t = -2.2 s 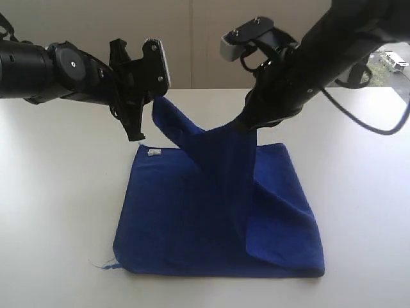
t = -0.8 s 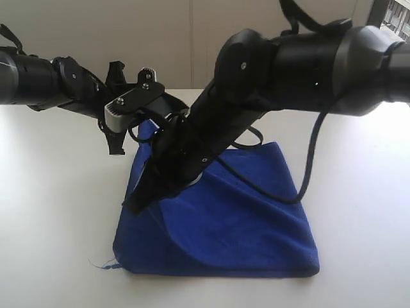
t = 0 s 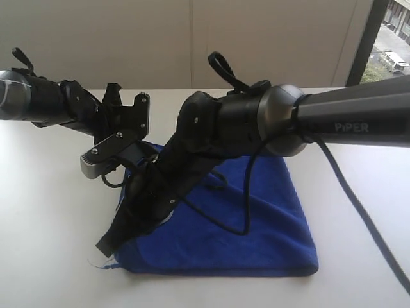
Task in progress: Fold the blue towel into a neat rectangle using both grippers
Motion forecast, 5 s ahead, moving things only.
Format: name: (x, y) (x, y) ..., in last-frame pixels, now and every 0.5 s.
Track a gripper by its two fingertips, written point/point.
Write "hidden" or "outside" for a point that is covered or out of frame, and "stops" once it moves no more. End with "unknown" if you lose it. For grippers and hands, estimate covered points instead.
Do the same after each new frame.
blue towel: (215, 214) (213, 213) (210, 211) (206, 210) (204, 209) (204, 209) (204, 209) (204, 210) (203, 211) (205, 209) (209, 207)
robot's left gripper: (135, 133)/(135, 136) (132, 135)/(132, 137) (127, 133)/(127, 138) (125, 121)/(128, 148) (99, 112)/(106, 142) (139, 138)/(140, 139) (142, 231)/(143, 232) (135, 243)/(136, 245) (133, 249)/(134, 250) (131, 252)/(132, 253) (133, 242)/(135, 244)
robot's right gripper: (119, 230)/(120, 230) (115, 248)/(116, 247) (101, 253)/(113, 241) (95, 258)/(115, 238) (116, 189)/(135, 169) (233, 116)/(234, 115) (239, 144)/(239, 144) (242, 149)/(242, 149) (250, 149)/(250, 149) (264, 148)/(264, 148) (264, 142)/(264, 142)

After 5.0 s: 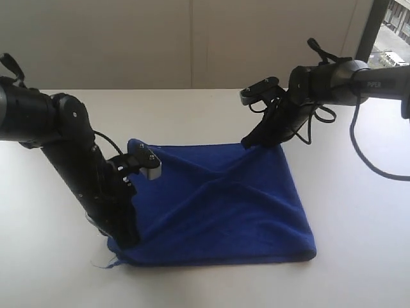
blue towel: (209, 207) (209, 207) (206, 208) (201, 209) (194, 213) (178, 223) (161, 233) (151, 239) (151, 239) (192, 218) (244, 216)
robot's left gripper: (133, 242)/(135, 244) (151, 180)/(152, 181) (136, 207)/(137, 208) (122, 139)/(123, 140) (57, 176)/(59, 177) (10, 195)/(12, 196) (4, 197)/(7, 199) (2, 197)/(5, 199) (1, 194)/(4, 196) stops
robot's right gripper: (264, 142)/(264, 142) (259, 134)/(267, 131) (259, 140)/(268, 137) (263, 157)/(263, 157) (198, 207)/(198, 207) (174, 245)/(174, 245) (107, 275)/(108, 275) (107, 183)/(107, 183) (182, 188)/(182, 188) (230, 180)/(230, 180) (308, 202)/(308, 202)

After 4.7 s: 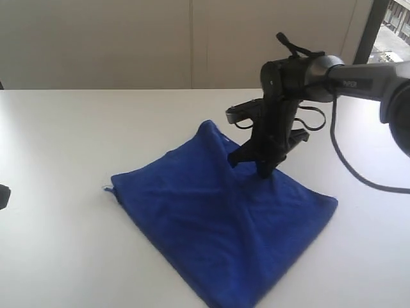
blue towel: (223, 209) (254, 220) (279, 230) (236, 227) (199, 221) (192, 219) (199, 223) (206, 229) stops
robot's left gripper: (1, 194)/(4, 195) (2, 194)/(5, 195) (3, 194)/(6, 195) (4, 194)/(7, 195) (5, 199)/(8, 200) (5, 199)/(8, 200) (23, 225)/(26, 226) (96, 177)/(98, 178) (122, 121)/(123, 121) (134, 132)/(142, 132) (145, 133)/(157, 135)
robot's right gripper: (263, 180)/(263, 180) (330, 213)/(330, 213) (244, 188)/(244, 188) (187, 202)/(187, 202) (159, 145)/(160, 145) (259, 194)/(259, 194) (274, 226)/(274, 226) (284, 244)/(284, 244) (281, 151)/(282, 151) stops

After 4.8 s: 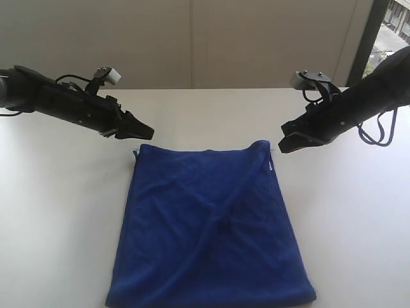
blue towel: (208, 231) (208, 231) (208, 231) (206, 227) (206, 227) (207, 223) (207, 214) (205, 203) (206, 205) (205, 206) (205, 217)
robot's left gripper: (144, 133)/(155, 134) (145, 143)/(157, 145) (152, 146)/(153, 146) (154, 126)/(154, 126) (154, 125)/(154, 125) (153, 125)/(153, 125) (145, 112)/(146, 112) (129, 85)/(130, 86) (114, 105)/(114, 106) (114, 105)/(115, 106) (128, 128)/(129, 129)
robot's right gripper: (281, 150)/(281, 150) (281, 150)/(281, 150) (282, 148)/(282, 148) (259, 135)/(273, 134) (252, 144)/(260, 144) (257, 142)/(257, 142) (262, 121)/(262, 121) (275, 113)/(276, 113) (292, 109)/(293, 109) (292, 117)/(293, 117) (279, 133)/(280, 133)

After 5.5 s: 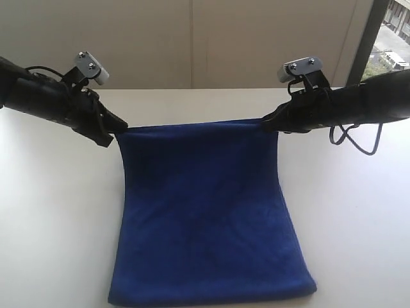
blue towel: (205, 219) (208, 225) (217, 224) (217, 224) (217, 224) (217, 224) (216, 224) (218, 224) (220, 224) stops
robot's left gripper: (123, 127)/(125, 128) (123, 142)/(124, 144) (121, 123)/(131, 131) (154, 118)/(157, 120) (181, 150)/(182, 151) (174, 159)/(175, 160) (167, 160)/(168, 161) (169, 138)/(170, 139) (159, 191)/(160, 191) (169, 190)/(170, 190) (185, 193)/(186, 193)
robot's right gripper: (268, 124)/(268, 123) (263, 139)/(264, 138) (273, 139)/(276, 138) (275, 116)/(300, 110) (266, 179)/(266, 179) (261, 211)/(261, 211) (267, 217)/(267, 217) (266, 190)/(266, 190) (273, 133)/(273, 133) (292, 160)/(292, 160) (293, 167)/(293, 167)

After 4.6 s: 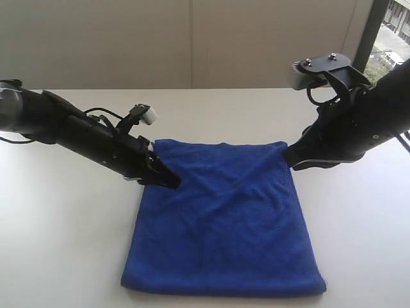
blue towel: (221, 224) (221, 224) (210, 223) (197, 222) (190, 221) stops
robot's left gripper: (180, 184)/(180, 184) (184, 195)/(185, 196) (167, 201)/(169, 202) (148, 180)/(150, 180) (92, 140)/(92, 142) (81, 227)/(80, 232) (115, 243)/(108, 276) (108, 261)/(99, 294) (104, 265)/(95, 298) (104, 269)/(95, 302) (103, 271)/(96, 298)
robot's right gripper: (293, 162)/(293, 162) (293, 167)/(293, 167) (292, 166)/(293, 166) (290, 161)/(290, 161) (291, 179)/(291, 179) (284, 216)/(284, 215) (287, 254)/(280, 218) (276, 269)/(267, 233) (281, 290)/(270, 255) (281, 290)/(270, 254) (280, 291)/(272, 266)

